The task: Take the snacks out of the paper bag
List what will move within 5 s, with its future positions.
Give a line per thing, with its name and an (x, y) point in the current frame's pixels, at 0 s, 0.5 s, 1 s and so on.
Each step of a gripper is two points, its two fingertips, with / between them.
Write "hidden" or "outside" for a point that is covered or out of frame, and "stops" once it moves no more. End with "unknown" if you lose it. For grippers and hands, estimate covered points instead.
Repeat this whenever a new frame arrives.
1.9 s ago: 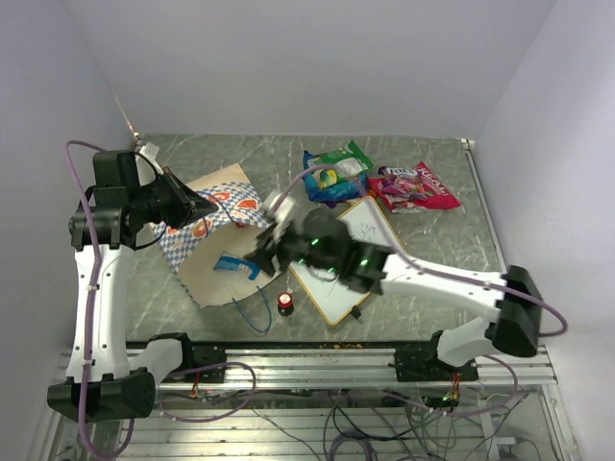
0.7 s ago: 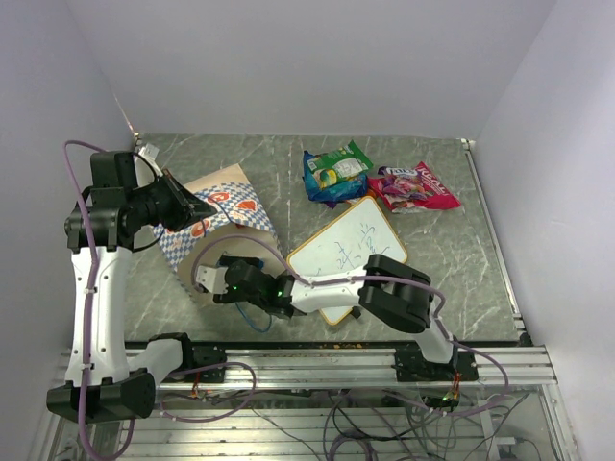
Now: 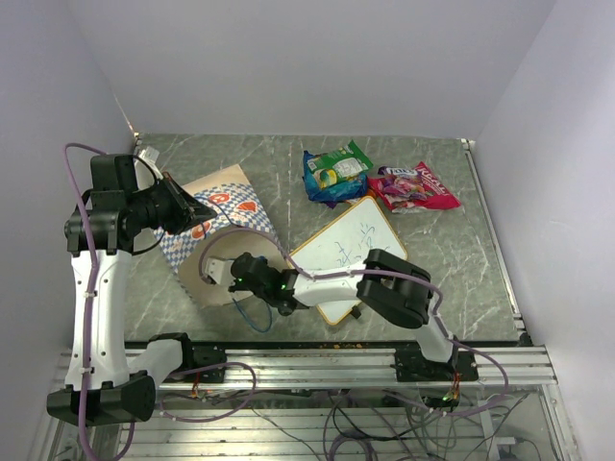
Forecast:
small blue snack packet: (245, 263) (265, 246) (289, 222) (370, 167) (404, 174) (404, 187) (402, 190) stops
robot's right gripper: (244, 265)/(244, 264) (236, 263)/(237, 261) (309, 222)/(309, 221) (385, 162)/(387, 162) (409, 178)/(410, 178) (401, 193)/(402, 193) (394, 193)/(406, 194) (391, 187)/(409, 188) (316, 198)/(334, 190) (240, 276)/(250, 253) (236, 281)/(248, 258)

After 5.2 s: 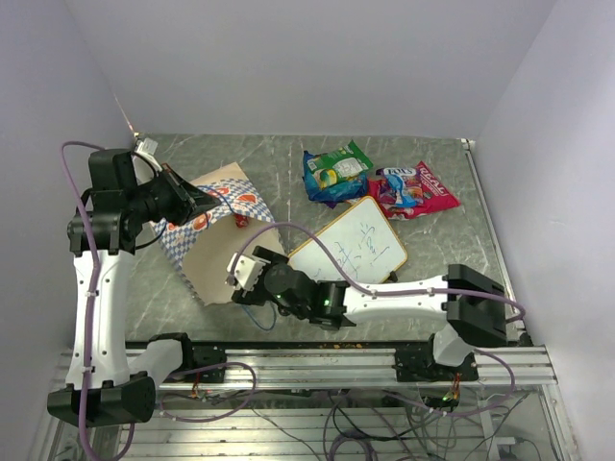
blue checkered paper bag: (218, 235) (217, 233) (217, 231) (217, 226) (216, 229) (215, 237) (234, 260) (234, 262) (218, 246) (206, 241) (195, 240)
small red snack packet: (239, 218) (239, 216) (238, 209) (235, 202) (230, 212) (221, 226) hidden (213, 238) (233, 222) (280, 196) (334, 169)
robot's left gripper: (219, 200)/(219, 200) (220, 200)/(220, 200) (219, 195)/(219, 195) (218, 199)/(218, 199) (217, 198)/(217, 198) (217, 191)/(217, 191) (213, 186)/(213, 186) (205, 189)/(205, 189) (174, 185)/(174, 185) (133, 191)/(134, 190) (118, 204)/(130, 194)
robot's right gripper: (243, 280)/(256, 253) (235, 262)/(246, 239) (233, 230)/(247, 210) (240, 212)/(250, 199) (234, 217)/(235, 216) (224, 238)/(225, 236) (228, 238)/(229, 236) (238, 245)/(239, 243) (251, 227)/(252, 225) (308, 133)/(311, 132) (381, 140)/(383, 139)

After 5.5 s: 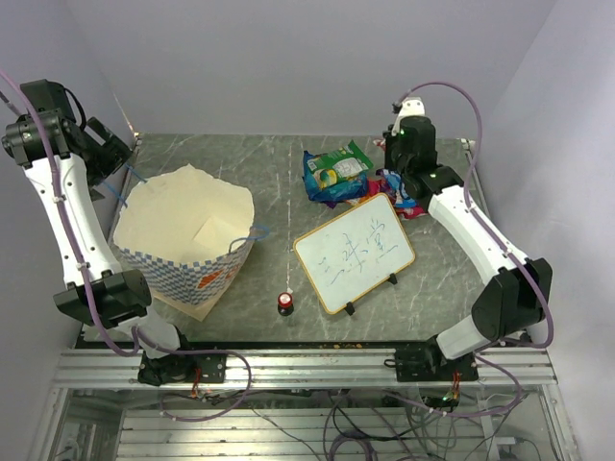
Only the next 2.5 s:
small red snack packet: (383, 144) (410, 157) (420, 181) (419, 186) stops
robot's left gripper: (104, 194)/(132, 166) (102, 173)/(129, 145) (108, 148)/(137, 124) (161, 120)/(194, 111) (182, 137)/(218, 141) (142, 147)/(184, 147)
robot's right gripper: (391, 149)/(393, 149) (416, 163)/(418, 163) (416, 184)/(418, 185) (409, 192)/(419, 195) (396, 182)/(429, 186) (436, 162)/(479, 164)

